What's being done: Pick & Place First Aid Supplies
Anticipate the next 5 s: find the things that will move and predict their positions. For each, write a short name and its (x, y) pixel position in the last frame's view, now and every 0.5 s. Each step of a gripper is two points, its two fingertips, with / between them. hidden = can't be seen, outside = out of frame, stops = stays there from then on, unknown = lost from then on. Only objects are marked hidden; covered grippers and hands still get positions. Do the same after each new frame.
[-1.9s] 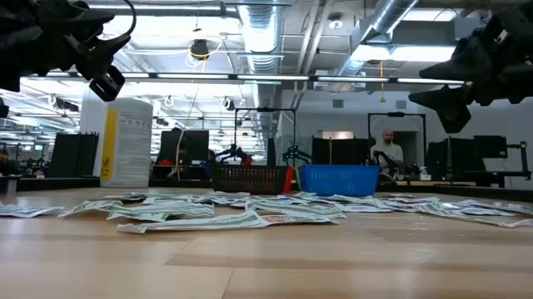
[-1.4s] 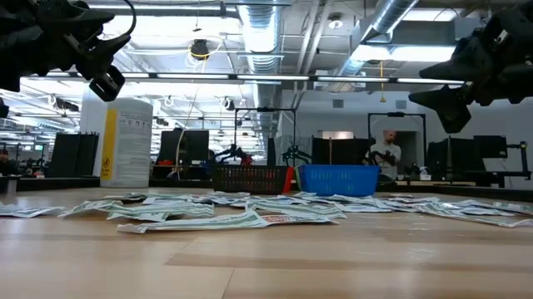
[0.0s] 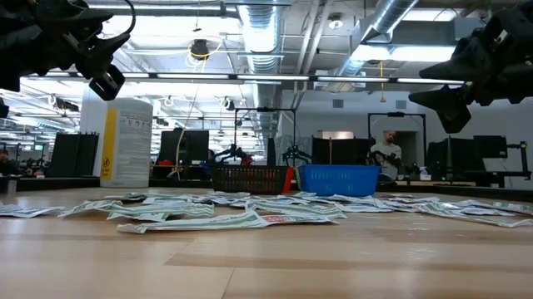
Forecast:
robot's left gripper: (128, 38)/(114, 19) (133, 17)/outside (147, 26)/(140, 8) (149, 21)/(142, 4) (191, 29)/(190, 14) (199, 35)/(198, 21) stops
robot's right gripper: (419, 79)/(410, 100) (419, 79)/(410, 99) (412, 35)/(405, 56) outside/(433, 9) (394, 92)/(400, 97) (405, 161)/(408, 163) (409, 182)/(409, 181) (402, 180)/(399, 177) (402, 193)/(399, 190) (408, 207)/(405, 204) (407, 196)/(405, 194)

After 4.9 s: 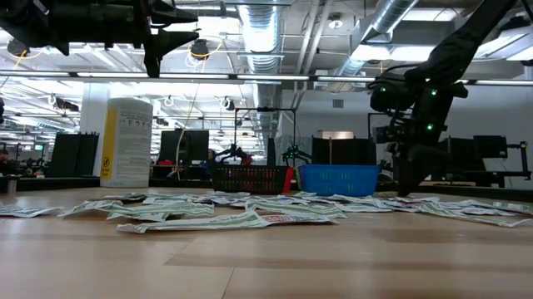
small white bandage packet: (395, 195) (398, 195) (402, 196) (405, 196) (405, 196) (405, 196) (405, 196) (409, 193) (412, 179) (381, 151) (341, 119)
robot's right gripper: (406, 198)/(404, 197) (407, 185)/(407, 184) (411, 194)/(409, 193) (412, 195)/(407, 191) (404, 193)/(401, 190) (411, 206)/(407, 203) (412, 206)/(411, 205) (415, 196)/(415, 196) (421, 178)/(421, 178) (404, 154)/(404, 154) (336, 118)/(336, 118)

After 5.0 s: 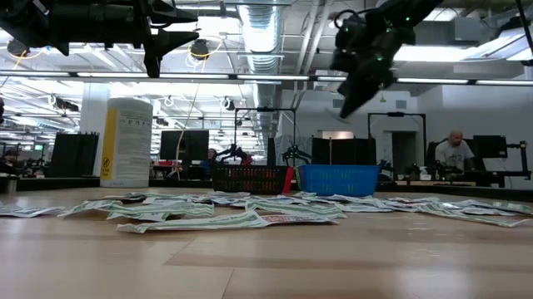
small white bandage packet: (341, 119) (323, 112) (324, 142) hidden hidden hidden hidden hidden hidden hidden hidden
robot's right gripper: (336, 118)/(336, 118) (325, 120)/(325, 120) (329, 156)/(329, 156) (329, 154)/(331, 153) (337, 105)/(337, 106) (376, 93)/(371, 100) (398, 140)/(395, 146) (395, 179)/(390, 181) (398, 205)/(392, 204) (401, 213)/(396, 212) (398, 209)/(395, 208)

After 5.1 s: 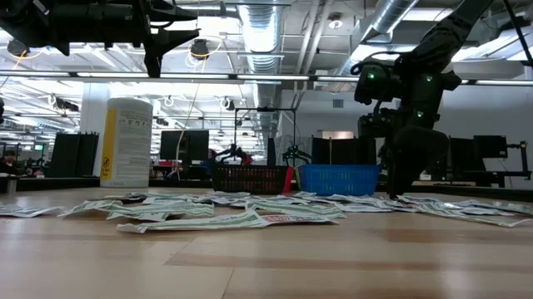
small white bandage packet: (391, 199) (391, 199) (389, 196) (364, 166) (332, 133) (317, 129) hidden hidden hidden hidden hidden
robot's right gripper: (396, 204)/(393, 203) (395, 199)/(393, 199) (398, 199)/(398, 199) (379, 174)/(378, 174) (330, 127)/(330, 127) (312, 121)/(313, 121) (318, 144)/(322, 145) (332, 121)/(333, 124) (362, 139)/(362, 144) (371, 159)/(372, 161) (361, 161)/(366, 166)

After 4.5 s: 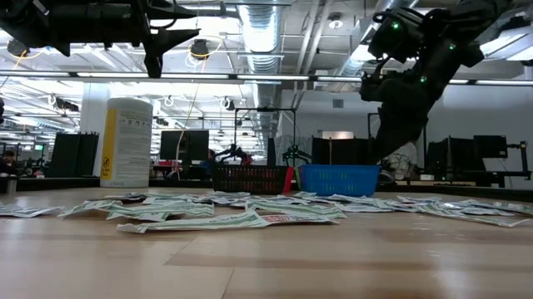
robot's right gripper: (371, 159)/(372, 161) (361, 161)/(366, 166) (356, 187)/(361, 189) (358, 212)/(366, 210) (365, 215)/(368, 214) (367, 215)/(368, 215) (370, 181)/(370, 181) (379, 161)/(379, 162) (392, 194)/(384, 191) (394, 206)/(387, 201) (391, 204)/(391, 204)

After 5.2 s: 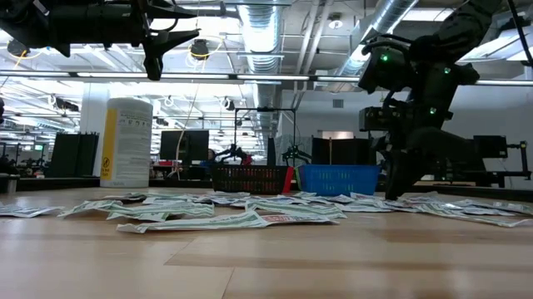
long green and white bandage packet: (371, 198) (351, 186) (332, 162) (313, 138) (316, 134) (322, 145) hidden hidden hidden hidden hidden
robot's right gripper: (391, 203)/(391, 203) (364, 175)/(364, 175) (338, 144)/(338, 144) (315, 117)/(315, 117) (327, 125)/(327, 125) (331, 130)/(331, 130) (332, 150)/(333, 149) (318, 104)/(318, 106) (326, 147)/(323, 150) (340, 175)/(340, 178) (335, 177)/(337, 178)

